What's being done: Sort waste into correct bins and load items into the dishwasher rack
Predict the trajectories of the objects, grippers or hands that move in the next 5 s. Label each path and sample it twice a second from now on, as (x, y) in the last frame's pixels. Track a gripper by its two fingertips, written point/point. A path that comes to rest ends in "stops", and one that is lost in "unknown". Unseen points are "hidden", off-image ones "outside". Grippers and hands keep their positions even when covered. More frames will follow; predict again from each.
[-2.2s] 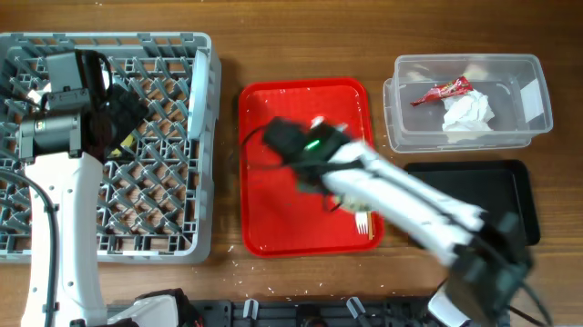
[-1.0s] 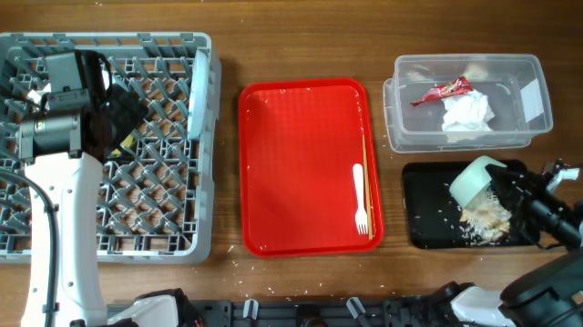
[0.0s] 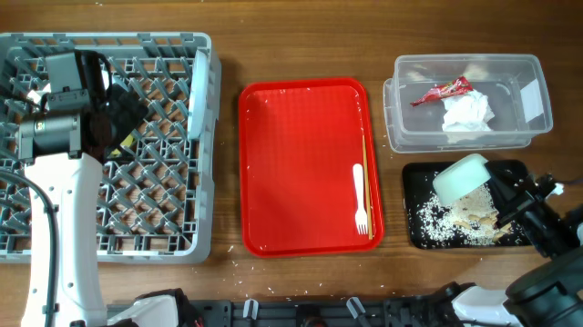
pale green bowl: (461, 179) (382, 187) (303, 194) (271, 197) (271, 197) (271, 197) (223, 174) (162, 146) (112, 137) (97, 154) (89, 168)
robot's left gripper: (91, 149)/(128, 110) (91, 149)/(128, 110) (91, 149)/(128, 110) (91, 149)/(128, 110) (157, 139)/(186, 102) (302, 188)/(324, 187) (302, 195)/(303, 195) (202, 120)/(202, 120) (90, 128)/(90, 128) (87, 143)/(87, 143) (80, 178)/(68, 153)
robot's right gripper: (485, 165)/(485, 166) (469, 146)/(469, 146) (297, 166)/(297, 166) (270, 161)/(317, 157) (466, 87)/(508, 122) stops

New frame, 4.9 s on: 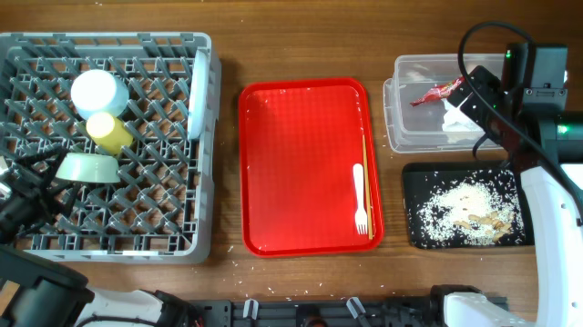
pale green bowl: (88, 168) (89, 169) (89, 178) (86, 191) stops
white plastic fork: (360, 199) (360, 199) (360, 199) (360, 199) (360, 199) (360, 199) (360, 199) (349, 203) (267, 133) (132, 101) (151, 125)
robot's left gripper: (80, 175)/(66, 150) (55, 189)/(55, 187) (92, 156)/(92, 156) (74, 194)/(74, 194) (230, 139)/(263, 133) (340, 157)/(376, 160) (346, 185)/(369, 183) (347, 191)/(348, 191) (257, 113)/(257, 113) (131, 87)/(134, 87) (168, 96)/(180, 90)

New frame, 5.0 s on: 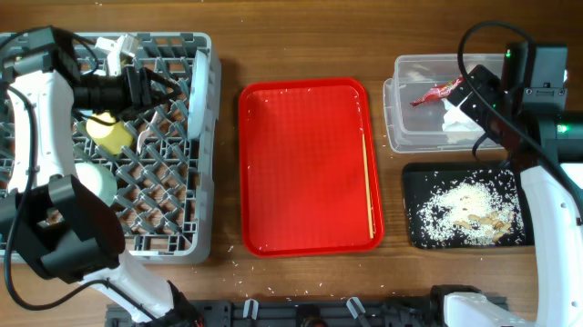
wooden chopstick: (367, 187) (367, 187) (349, 173) (319, 151) (288, 128) (145, 88) (159, 112) (180, 134) stops
robot's left gripper: (168, 96)/(180, 90) (275, 87)/(295, 114) (350, 161)/(375, 157) (355, 174)/(366, 174) (327, 153)/(327, 153) (145, 69)/(145, 69) (132, 91)/(170, 86) (161, 144)/(199, 147) (213, 177)/(251, 207) (203, 171)/(242, 186) (168, 171)/(212, 176)

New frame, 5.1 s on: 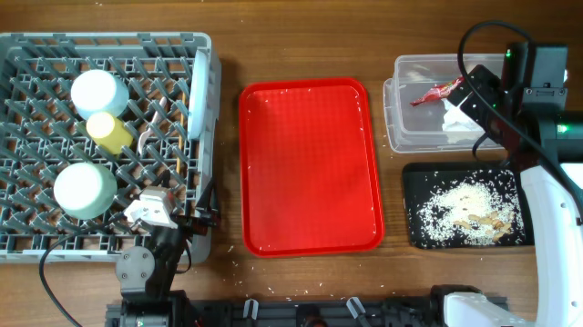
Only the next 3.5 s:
robot's right gripper: (466, 87)/(508, 122) (466, 87)/(508, 122) (505, 132)/(548, 168) (417, 163)/(457, 159) (416, 167)/(466, 164) stops

